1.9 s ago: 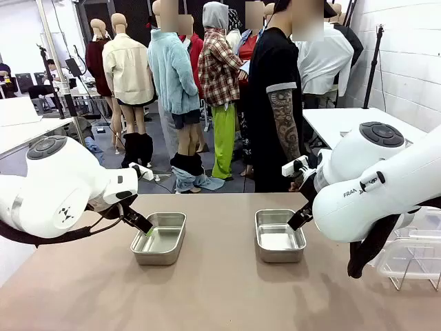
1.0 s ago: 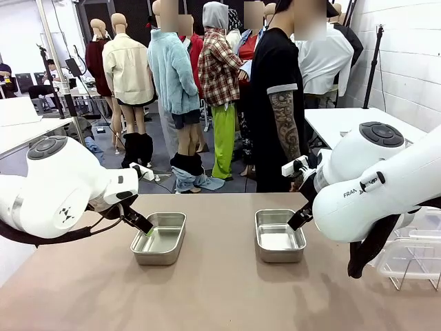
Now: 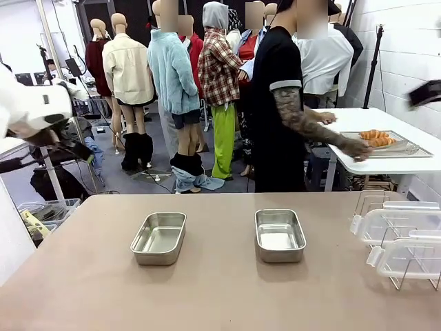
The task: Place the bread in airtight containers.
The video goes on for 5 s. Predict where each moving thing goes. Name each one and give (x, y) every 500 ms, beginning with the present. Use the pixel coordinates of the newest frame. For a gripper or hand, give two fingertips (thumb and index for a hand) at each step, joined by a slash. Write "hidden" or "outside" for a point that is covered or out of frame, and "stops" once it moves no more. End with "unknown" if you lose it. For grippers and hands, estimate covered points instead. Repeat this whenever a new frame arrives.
metal baking tray: (385, 144) (385, 144) (357, 137) (325, 133) (276, 145) (226, 157) (218, 165) (218, 165) (216, 163) (217, 161) (222, 161)
golden croissant: (373, 135) (373, 135) (354, 128) (331, 125) (289, 139) (247, 153) (241, 161) (242, 161) (239, 159) (240, 157) (245, 157)
golden croissant: (380, 141) (380, 141) (350, 133) (315, 129) (267, 142) (218, 155) (210, 162) (210, 162) (208, 160) (209, 158) (213, 158)
metal tongs: (387, 148) (387, 148) (351, 139) (310, 134) (254, 144) (197, 155) (187, 161) (187, 161) (185, 159) (186, 158) (191, 158)
hand on the left: (371, 150)/(366, 158) (392, 151)/(388, 159) (347, 143)/(345, 153) (299, 138)/(298, 149) (240, 145)/(237, 153) (181, 152)/(177, 158) (170, 158)/(166, 164) (170, 158)/(166, 164) (168, 156)/(164, 163) (169, 154)/(165, 161) (173, 154)/(169, 161)
hand on the right: (335, 117)/(336, 121) (360, 121)/(361, 128) (354, 113)/(352, 121) (342, 110)/(338, 119) (311, 127)/(308, 136) (281, 145)/(278, 153) (275, 146)/(274, 159) (275, 143)/(275, 158) (273, 140)/(273, 156) (274, 141)/(274, 156) (276, 147)/(277, 158)
robot's left gripper: (93, 160)/(65, 146) (74, 166)/(47, 154) (78, 167)/(52, 156) (78, 167)/(51, 155) (78, 167)/(51, 155) (78, 167)/(51, 155) (78, 167)/(51, 155) (78, 167)/(51, 155) (78, 167)/(51, 155) (119, 155)/(94, 144) (133, 173)/(108, 165)
robot's right gripper: outside/(400, 108) outside outside outside outside outside outside outside outside (433, 127)/(392, 130) (363, 172)/(330, 172)

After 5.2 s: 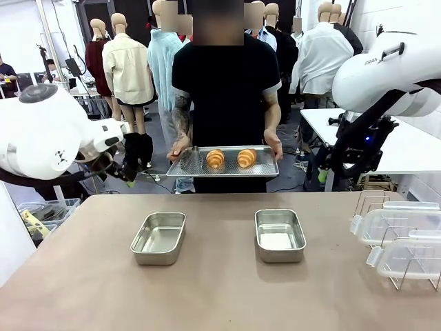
stainless steel container: (159, 239) (159, 239) (159, 239) (159, 239) (159, 239) (157, 239) (155, 239) (152, 240) (152, 240) (157, 239) (168, 210)
stainless steel container: (280, 236) (280, 236) (280, 236) (280, 236) (280, 236) (281, 235) (282, 233) (284, 232) (283, 233) (282, 233) (280, 207)
robot's left gripper: (132, 186)/(107, 180) (135, 191)/(110, 185) (152, 216)/(127, 213) (149, 222)/(124, 220) (150, 228)/(125, 226) (148, 235)/(133, 234) (144, 237)/(141, 236) (143, 237)/(143, 237) (143, 237)/(143, 237) (147, 236)/(146, 236) (163, 206)/(162, 206)
robot's right gripper: (353, 185)/(320, 181) (350, 186)/(318, 182) (319, 211)/(289, 211) (317, 223)/(289, 222) (311, 225)/(286, 226) (301, 226)/(290, 227) (296, 227)/(294, 227) (300, 226)/(298, 226) (298, 226)/(296, 226) (297, 225)/(296, 225) (291, 195)/(290, 195)

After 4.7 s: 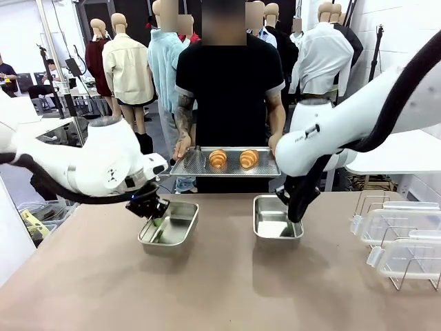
stainless steel container: (169, 228) (167, 199) (161, 190) stops
stainless steel container: (277, 221) (283, 198) (287, 201) stops
metal baking tray: (225, 161) (227, 161) (228, 162) (229, 162) (228, 165) (227, 170) (226, 173) (225, 175) (225, 176) (229, 172) (230, 172)
golden croissant: (249, 159) (249, 158) (251, 159) (251, 159) (251, 161) (249, 164) (248, 166) (247, 168) (240, 154) (255, 160) (277, 193)
golden croissant: (217, 159) (218, 158) (219, 159) (220, 160) (219, 162) (216, 166) (216, 170) (213, 174) (212, 175) (218, 170) (220, 170)
metal tongs: (196, 158) (196, 157) (197, 157) (197, 157) (201, 151) (209, 143) (210, 146) (219, 145) (229, 138) (237, 143) (254, 159)
hand on the left: (180, 156)/(174, 161) (183, 153)/(177, 159) (206, 147)/(189, 152) (204, 150)/(190, 153) (206, 146)/(194, 149) (212, 136)/(201, 141) (211, 137)/(200, 141) (218, 134)/(208, 140) (224, 127)/(216, 134) (229, 126)/(218, 134) (243, 138)/(232, 147)
hand on the right: (275, 153)/(278, 160) (276, 155)/(280, 159) (277, 158)/(282, 162) (277, 158)/(282, 162) (277, 159)/(282, 163) (275, 161)/(280, 164) (275, 162)/(280, 165) (273, 164)/(278, 167) (272, 164)/(278, 168) (277, 160)/(282, 164) (278, 159)/(283, 163)
robot's left gripper: (157, 228)/(156, 228) (158, 196)/(157, 196) (150, 188)/(149, 188) stops
robot's right gripper: (293, 217)/(292, 217) (297, 190)/(296, 189) (303, 194)/(301, 194) stops

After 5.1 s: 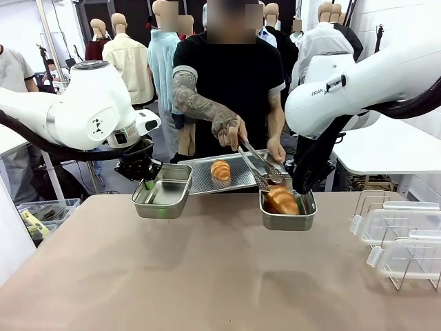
stainless steel container: (287, 202) (287, 202) (287, 202) (287, 202) (287, 202) (288, 210) (285, 222) (283, 233) stops
metal baking tray: (230, 172) (232, 171) (234, 166) (230, 162) (229, 161) (232, 161) (231, 161) (228, 161) stops
golden croissant: (282, 200) (276, 201) (276, 201) (276, 201) (276, 201) (278, 209) (276, 222) (274, 232) stops
golden croissant: (220, 170) (223, 169) (222, 164) (217, 159) (217, 159) (220, 158) (219, 158) (218, 159) stops
metal tongs: (257, 163) (233, 128) (194, 140) (185, 138) (193, 138) (197, 144) (198, 151) (197, 157) stops
hand on the left: (246, 141)/(235, 150) (225, 112)/(212, 122) (192, 134)/(183, 146) (187, 136)/(179, 149) (192, 133)/(186, 146) (198, 137)/(189, 147) (199, 143)/(188, 149) (198, 146)/(187, 152) stops
robot's right gripper: (303, 193)/(301, 193) (303, 193)/(301, 193) (303, 193)/(301, 193) (303, 193)/(301, 193) (303, 193)/(301, 193) (304, 200)/(303, 200) (304, 218)/(303, 218) (297, 225)/(296, 225) (302, 226)/(292, 226) (310, 216)/(286, 218) (318, 201)/(289, 207)

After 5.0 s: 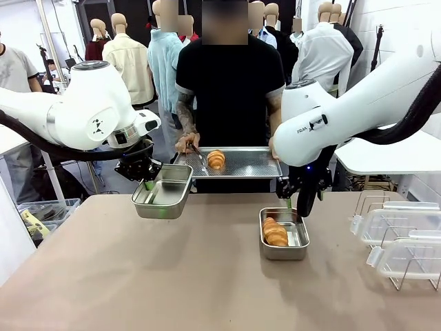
golden croissant: (216, 160) (215, 159) (214, 159) (213, 159) (212, 159) (211, 160) (208, 159) (196, 138) (180, 155) (175, 178) (172, 191)
metal tongs: (194, 157) (194, 157) (195, 153) (202, 144) (206, 140) (206, 143) (203, 143) (193, 126) (181, 138) (178, 143) (181, 136)
hand on the left: (196, 146)/(184, 152) (195, 146)/(183, 152) (197, 142)/(185, 148) (202, 135)/(192, 141) (206, 131)/(196, 138) (206, 134)/(196, 140) (204, 132)/(194, 136) (197, 117)/(185, 121) (190, 126)/(174, 128) (188, 129)/(170, 131) (186, 123)/(171, 130)
robot's right gripper: (318, 201)/(289, 207) (319, 205)/(290, 211) (329, 195)/(299, 201) (378, 179)/(346, 189) (420, 175)/(388, 184) (414, 176)/(383, 185) stops

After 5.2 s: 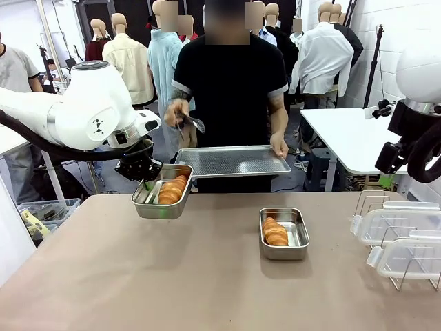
stainless steel container: (163, 191) (163, 191) (163, 191) (163, 191) (144, 206) (138, 221) (136, 234) (135, 236) stops
metal baking tray: (232, 161) (227, 159) (225, 161) (227, 159) (226, 157) (224, 158) stops
golden croissant: (172, 191) (172, 191) (172, 191) (172, 191) (153, 205) (147, 221) (145, 234) stops
metal tongs: (187, 125) (193, 150) (189, 151) (192, 149) (194, 151) (192, 152) stops
hand on the left: (185, 116)/(174, 126) (191, 143)/(181, 151) (189, 144)/(178, 152) (191, 143)/(180, 149) (194, 144)/(183, 149) (194, 143)/(182, 147) (190, 141)/(180, 144) (186, 142)/(178, 146) (183, 144)/(176, 147) stops
robot's left gripper: (151, 188)/(150, 188) (151, 188)/(150, 188) (151, 188)/(150, 188) (151, 188)/(150, 188) (138, 200)/(137, 200) (124, 220)/(123, 220) (125, 233)/(124, 233) (127, 232)/(121, 233) (130, 218)/(111, 218) (102, 195)/(71, 192) (48, 183)/(14, 182)

